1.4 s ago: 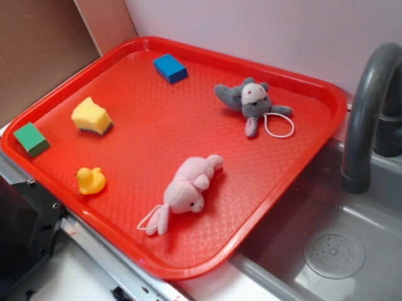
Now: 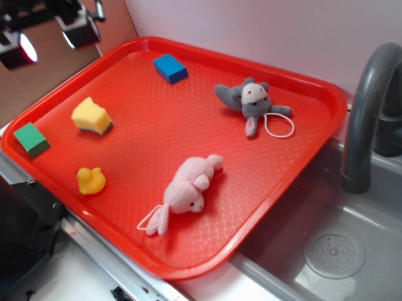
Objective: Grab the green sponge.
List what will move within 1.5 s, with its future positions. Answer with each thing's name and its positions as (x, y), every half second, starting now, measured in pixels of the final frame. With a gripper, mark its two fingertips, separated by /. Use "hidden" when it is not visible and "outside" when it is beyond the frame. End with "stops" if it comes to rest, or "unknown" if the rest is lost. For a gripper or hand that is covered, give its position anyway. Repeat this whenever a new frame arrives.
robot's right gripper: (35, 59)/(86, 43) (66, 90)/(111, 71) (70, 103)/(112, 86) (71, 114)/(114, 102)

